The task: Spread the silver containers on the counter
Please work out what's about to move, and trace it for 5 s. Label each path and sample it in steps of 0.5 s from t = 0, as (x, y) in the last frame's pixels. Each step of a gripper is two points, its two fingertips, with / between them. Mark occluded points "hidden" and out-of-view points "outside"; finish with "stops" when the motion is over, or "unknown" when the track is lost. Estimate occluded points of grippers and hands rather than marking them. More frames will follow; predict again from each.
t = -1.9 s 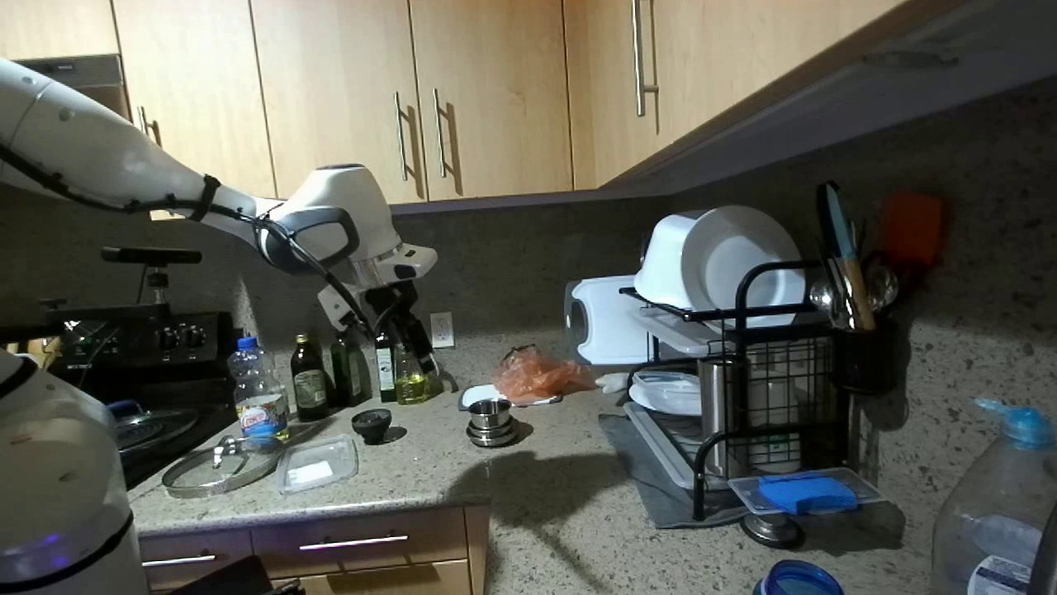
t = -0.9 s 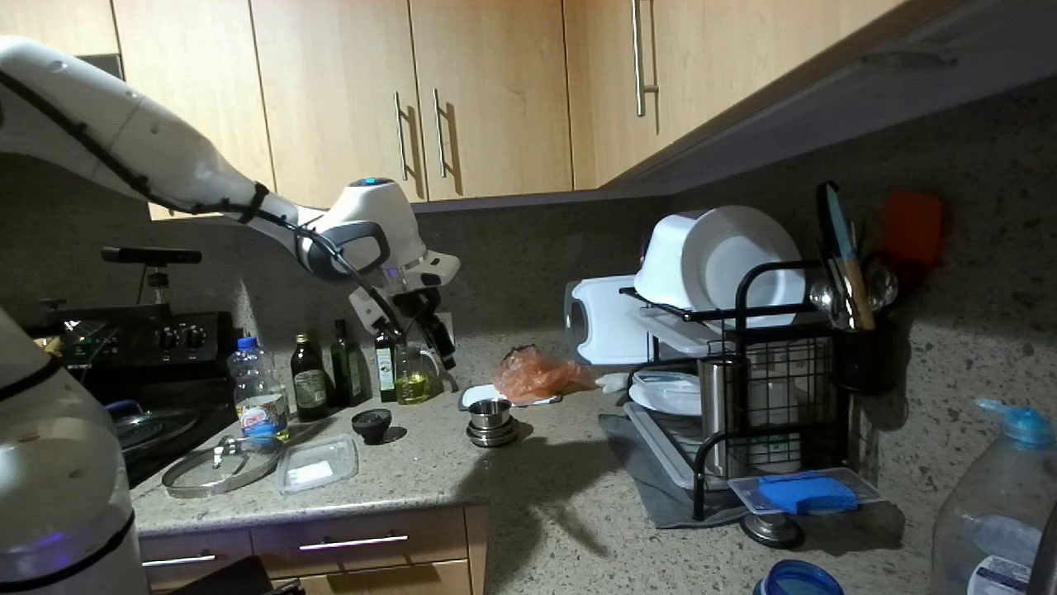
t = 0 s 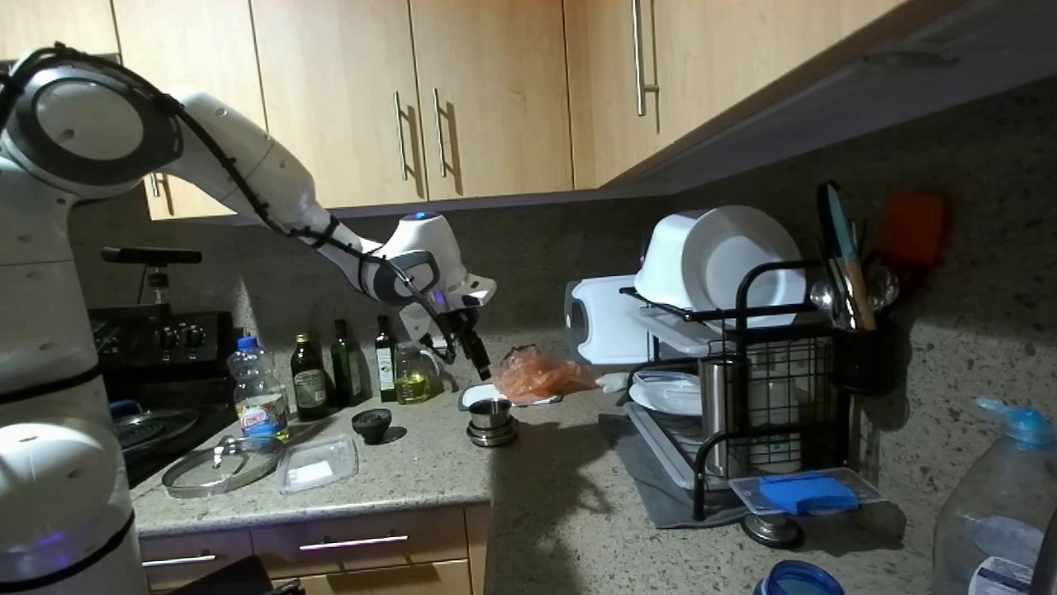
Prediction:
gripper: (487, 376)/(473, 357) (482, 379)/(471, 357) (497, 400)/(489, 380) (502, 400)/(497, 385) (495, 408)/(493, 395) (497, 413)/(496, 398) (500, 415)/(499, 398) (500, 418)/(499, 402) (499, 427)/(500, 412) (498, 421)/(498, 416) (497, 415)/(497, 413)

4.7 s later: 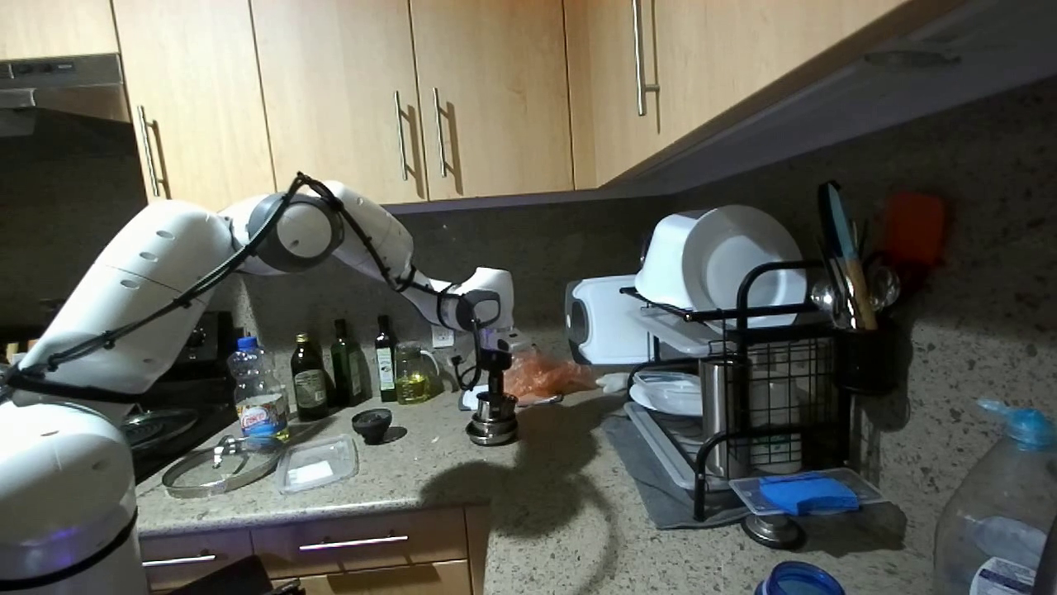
tall silver cup: (497, 412) (498, 409) (509, 397) (519, 396) (535, 413) (552, 431) stops
gripper: (497, 416)/(497, 415) (499, 414)/(499, 412) (510, 399)/(510, 398) (517, 397)/(518, 395) (533, 418)/(534, 416) (544, 440)/(545, 439) (541, 444)/(548, 436) (530, 428)/(546, 408) (508, 399)/(520, 378) (492, 403)/(502, 384) (495, 425)/(504, 410)

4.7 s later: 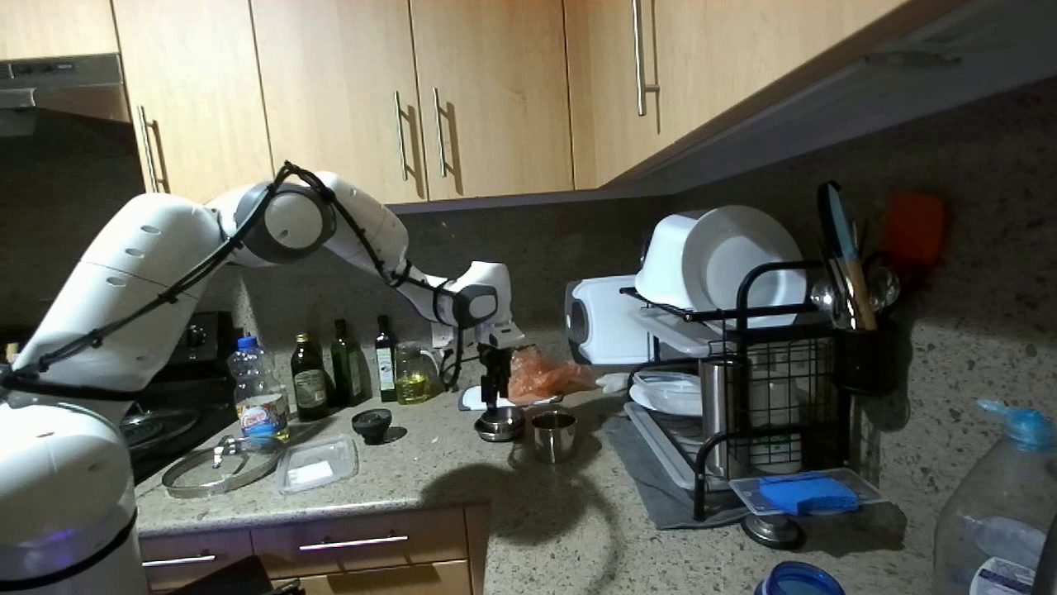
gripper: (494, 414)/(504, 396) (496, 432)/(505, 418) (502, 433)/(507, 425) (504, 425)/(505, 423) (504, 423)/(505, 421) (504, 421)/(505, 420) (504, 419)/(504, 418) (503, 421)/(504, 420) (501, 427)/(502, 425) (491, 433)/(492, 431) (481, 440)/(484, 436)

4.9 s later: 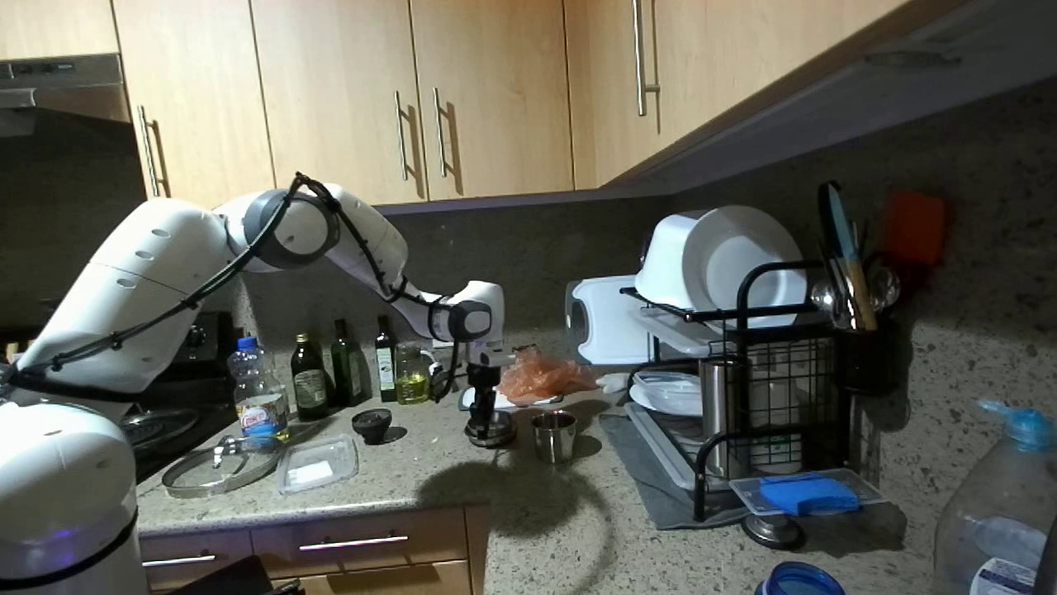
short silver bowl: (491, 425) (489, 425) (487, 425) (486, 424) (486, 424) (486, 423) (488, 422) (486, 417) (464, 412) (442, 416) (428, 428)
gripper: (483, 437)/(485, 435) (480, 439)/(481, 437) (479, 437)/(480, 435) (477, 439)/(480, 435) (478, 437)/(479, 436) (480, 436)/(481, 435) (483, 421)/(484, 420) (480, 415)/(480, 414) (460, 412)/(460, 411) (441, 413)/(441, 412) (431, 421)/(430, 420)

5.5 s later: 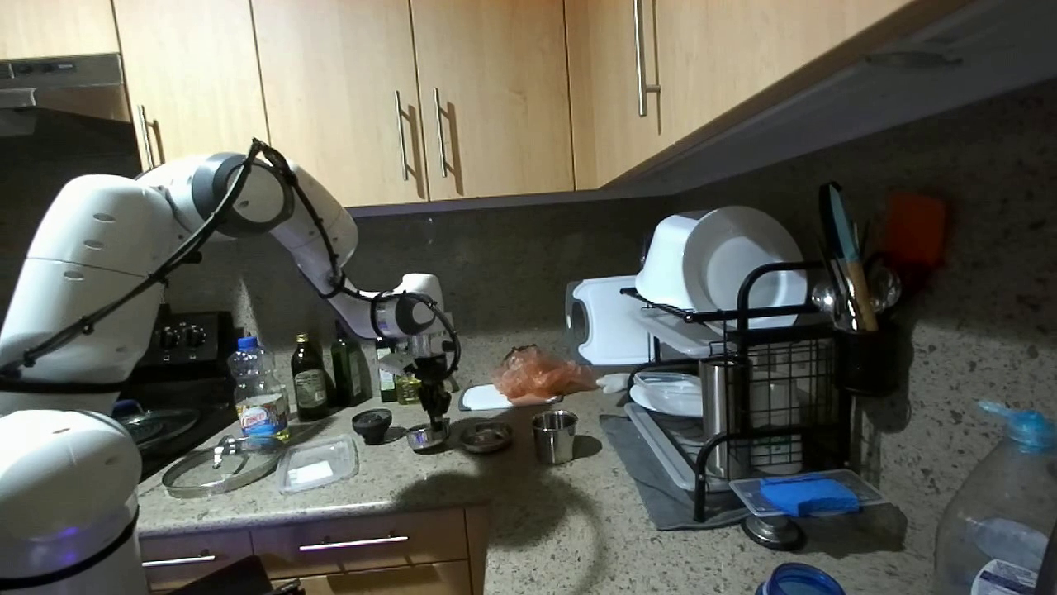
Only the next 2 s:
gripper: (439, 428)/(438, 428) (452, 441)/(449, 439) (462, 452)/(451, 445) (462, 433)/(447, 424) (456, 415)/(442, 405)

